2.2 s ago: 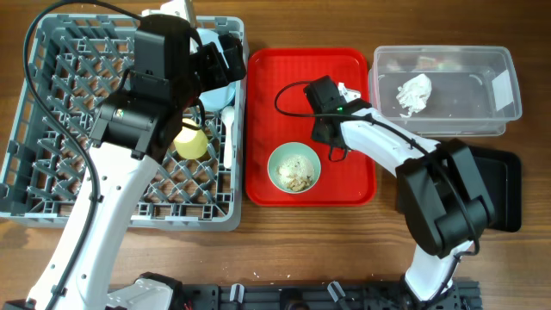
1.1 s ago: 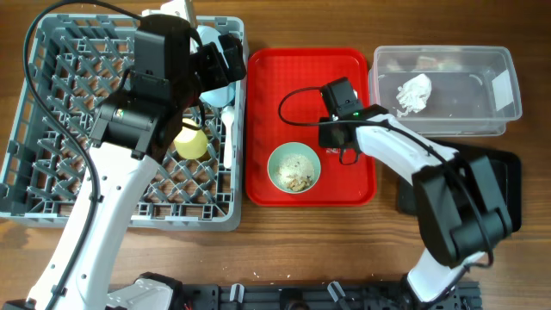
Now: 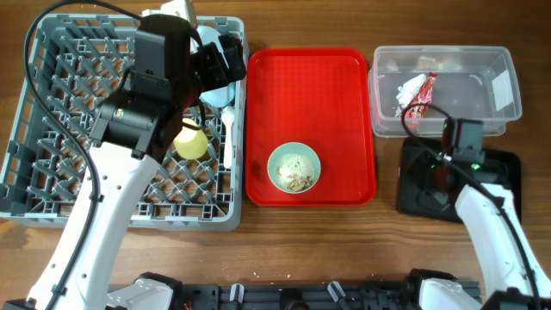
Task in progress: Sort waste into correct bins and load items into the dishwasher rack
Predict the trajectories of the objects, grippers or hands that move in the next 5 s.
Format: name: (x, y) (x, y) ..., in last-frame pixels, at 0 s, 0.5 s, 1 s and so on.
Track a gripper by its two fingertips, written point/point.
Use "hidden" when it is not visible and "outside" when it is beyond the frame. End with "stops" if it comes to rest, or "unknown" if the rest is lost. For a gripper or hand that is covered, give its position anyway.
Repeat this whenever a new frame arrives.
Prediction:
mint green bowl: (294, 168) (294, 168) (292, 167) (291, 167) (291, 167) (291, 167) (291, 167) (294, 165) (308, 155) (317, 148) hidden
rice and food scraps: (295, 173) (295, 173) (293, 172) (293, 172) (293, 172) (293, 172) (293, 172) (295, 170) (309, 159) hidden hidden
black tray: (460, 183) (445, 181) (442, 181) (442, 179) (441, 176) (440, 173) stops
robot's right gripper: (418, 173)/(418, 173) (387, 177)/(387, 177) (381, 179)/(392, 184) (376, 164)/(386, 165) (377, 172)/(377, 172) (378, 172)/(378, 172) (378, 160)/(388, 159) (257, 183)/(268, 169) (278, 183)/(287, 175) (291, 166)/(305, 159) (298, 170)/(300, 169)

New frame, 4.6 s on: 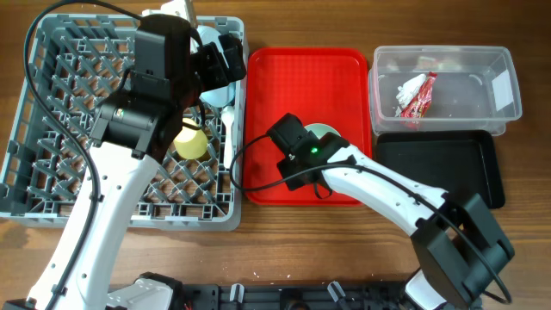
mint green bowl: (317, 148) hidden (320, 157) (383, 159) (434, 160) (446, 159) (449, 161) (438, 162) (436, 161) (384, 159) (333, 157)
rice and food scraps: hidden hidden hidden hidden (433, 171) (442, 185) (445, 189) (444, 188) (445, 185) stops
robot's right gripper: (294, 171)/(304, 166) (299, 170)/(299, 169) (302, 171)/(307, 168) (320, 171)/(320, 171) (415, 149)/(415, 149) (444, 149)/(444, 149) (458, 151)/(458, 152) (455, 154)/(455, 154) (442, 148)/(442, 149) (351, 142)/(352, 142) (299, 153)/(305, 152)

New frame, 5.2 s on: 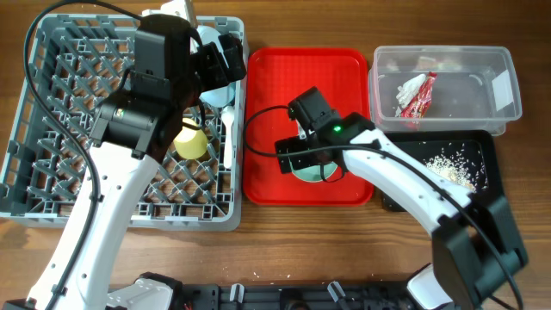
robot's left gripper: (186, 55)/(234, 44) (186, 56)/(234, 44) (186, 55)/(234, 44) (186, 55)/(234, 44) (186, 55)/(234, 44) (186, 55)/(234, 44) (185, 58)/(233, 46) (113, 178)/(155, 165) (130, 154)/(169, 154) (139, 162)/(186, 164) (139, 162)/(186, 164)
robot's right gripper: (281, 159)/(319, 149) (412, 208)/(462, 188) (438, 239)/(492, 225) (438, 244)/(491, 230) (410, 176)/(480, 154) (357, 174)/(402, 155) stops

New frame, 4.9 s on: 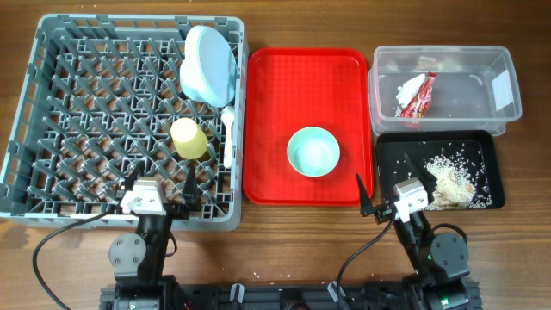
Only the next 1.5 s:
robot's right gripper: (357, 174)/(403, 155) (369, 168)/(415, 154) stops

